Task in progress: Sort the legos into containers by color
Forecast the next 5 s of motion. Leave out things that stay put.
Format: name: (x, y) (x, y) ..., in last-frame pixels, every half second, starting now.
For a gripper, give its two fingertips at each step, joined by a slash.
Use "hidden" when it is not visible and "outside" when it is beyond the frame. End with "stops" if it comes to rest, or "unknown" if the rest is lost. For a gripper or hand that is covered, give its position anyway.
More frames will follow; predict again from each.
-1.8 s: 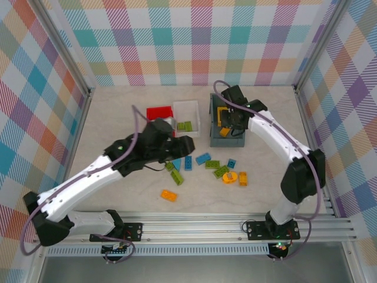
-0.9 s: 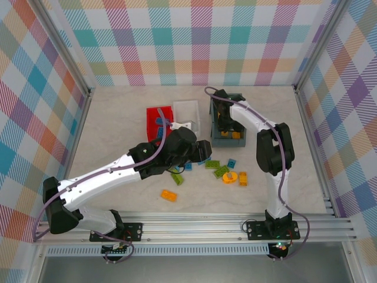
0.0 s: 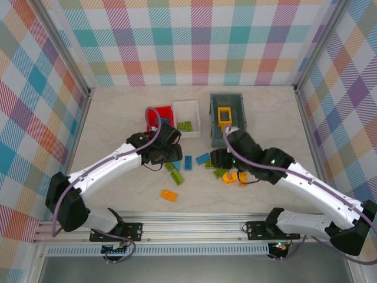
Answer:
blue rectangular brick: (188, 163) (188, 163) (188, 163) (188, 163) (188, 163) hidden (166, 123) (167, 128) stops
robot's left gripper: (162, 157)/(177, 154) (167, 154)/(181, 152) (187, 147)/(197, 147) (186, 160)/(196, 160) (185, 164)/(194, 165) (183, 157)/(188, 157) (157, 124)/(162, 123) (160, 128)/(168, 125) (154, 124)/(162, 122) (126, 143)/(134, 137) (120, 171)/(127, 164)
robot's right gripper: (213, 155)/(225, 153) (204, 175)/(215, 172) (205, 174)/(218, 171) (209, 175)/(221, 170) (207, 175)/(220, 171) (204, 176)/(215, 171) (178, 167)/(189, 162) (176, 166)/(187, 161) (174, 170)/(185, 165) (163, 203)/(173, 190) (168, 203)/(175, 193)

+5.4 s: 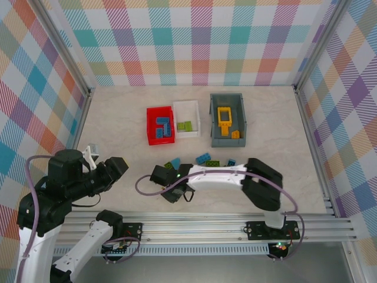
orange rectangular brick: hidden hidden (225, 122) hidden hidden hidden (234, 125) stops
robot's left gripper: (122, 170)/(129, 163) (160, 145)/(167, 139) (196, 137)/(203, 133) (194, 134)/(202, 131) (181, 140)/(189, 137) (169, 161)/(184, 159) (170, 156)/(184, 160) (169, 165)/(184, 167) (167, 163)/(182, 164) (173, 160)/(186, 157) (175, 160)/(188, 159)
robot's right gripper: (170, 195)/(174, 189) (220, 129)/(227, 128) (227, 115)/(233, 115) (229, 119)/(238, 118) (219, 112)/(228, 112) (200, 155)/(214, 150) (201, 173)/(214, 169) (200, 174)/(214, 170) (201, 175)/(214, 171) stops

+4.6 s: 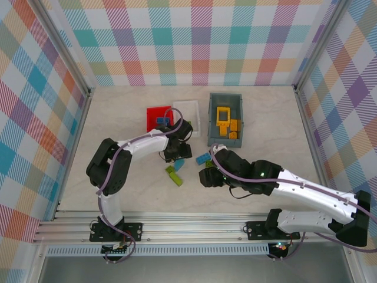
light blue triangular brick: (178, 164) (179, 164) (177, 164) (173, 156) (158, 120) (157, 125) stops
orange rounded brick: hidden hidden hidden hidden hidden hidden (230, 177) (230, 177) (230, 177) (231, 179) (236, 184)
robot's left gripper: (174, 159)/(187, 156) (174, 160)/(187, 160) (175, 164)/(185, 165) (172, 154)/(180, 156) (153, 119)/(161, 118) (151, 123)/(164, 122) (151, 108)/(164, 106) (187, 159)/(200, 163) (184, 169)/(198, 173) (183, 167)/(196, 171) (183, 166)/(196, 169)
robot's right gripper: (202, 175)/(215, 171) (204, 175)/(217, 172) (203, 179)/(216, 176) (199, 179)/(211, 176) (171, 160)/(183, 155) (171, 155)/(184, 150) (198, 152)/(210, 151) (233, 171)/(245, 181) (228, 172)/(236, 185) (228, 174)/(234, 184) (233, 178)/(241, 189)

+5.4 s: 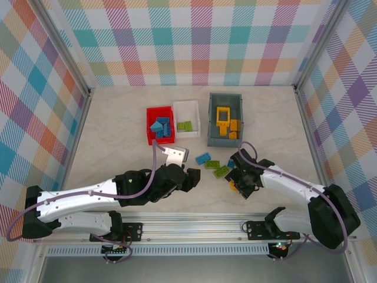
orange rounded brick: (236, 185) (237, 185) hidden (224, 123) (221, 127) (219, 129) stops
long green brick: hidden hidden hidden hidden hidden hidden hidden (176, 179) (176, 178) (178, 155) (185, 118)
robot's left gripper: (184, 166)/(198, 170) (185, 166)/(198, 170) (192, 161)/(206, 165) (210, 151)/(224, 155) (212, 151)/(226, 154) (212, 151)/(226, 155) (187, 156)/(199, 155) (164, 175)/(175, 168) (173, 181)/(180, 176) (180, 159)/(183, 158) (186, 111)/(188, 110)
robot's right gripper: (229, 180)/(240, 191) (231, 183)/(239, 189) (225, 154)/(233, 158) (220, 125)/(226, 128) (217, 127)/(223, 130) (215, 125)/(223, 129) (217, 121)/(225, 122) (197, 190)/(206, 181) (195, 193)/(205, 185) (199, 181)/(209, 174) (193, 144)/(204, 142)

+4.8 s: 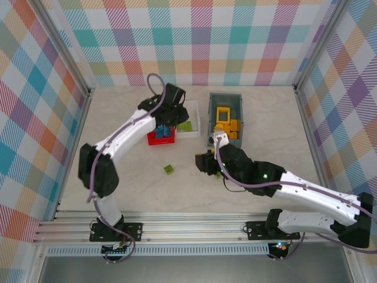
long green brick: (183, 121) (189, 114) (192, 118) stops
orange stepped brick: hidden (247, 178) (247, 178) (247, 178) (247, 178) hidden hidden hidden hidden (213, 124) (213, 124)
robot's left gripper: (181, 119)/(184, 118) (188, 113)/(191, 112) (186, 120)/(194, 117) (179, 108)/(188, 105) (202, 175)/(213, 177) (203, 178)/(215, 181) (197, 163)/(210, 165) (194, 150)/(207, 151) (195, 152)/(208, 153) (195, 154)/(207, 155) (197, 158)/(209, 158)
robot's right gripper: (197, 155)/(208, 151) (192, 142)/(203, 140) (192, 143)/(202, 141) (205, 148)/(216, 147) (241, 173)/(256, 178) (243, 177)/(252, 180) (237, 156)/(243, 158) (223, 119)/(229, 121) (216, 119)/(222, 121) (215, 112)/(224, 115) (227, 120)/(237, 122)

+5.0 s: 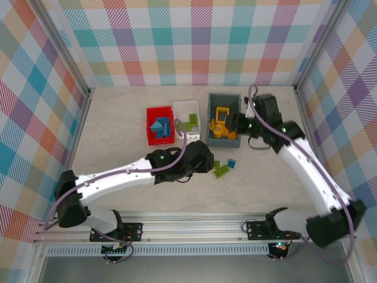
blue rectangular brick: hidden hidden hidden (203, 159) hidden (160, 131) stops
robot's left gripper: (197, 158)/(209, 158) (193, 163)/(210, 157) (196, 161)/(212, 154) (197, 161)/(208, 156) (177, 149)/(188, 143) (154, 136)/(161, 126) (156, 135)/(166, 123) (150, 121)/(160, 109) (175, 165)/(189, 165) (170, 173)/(183, 174) (171, 173)/(183, 173)
robot's right gripper: (227, 121)/(237, 123) (222, 170)/(235, 168) (223, 170)/(236, 169) (222, 171)/(235, 169) (211, 175)/(222, 171) (178, 167)/(188, 160) (178, 167)/(189, 159) (187, 165)/(198, 160) (209, 174)/(224, 175) (210, 171)/(224, 176) (217, 171)/(224, 174)

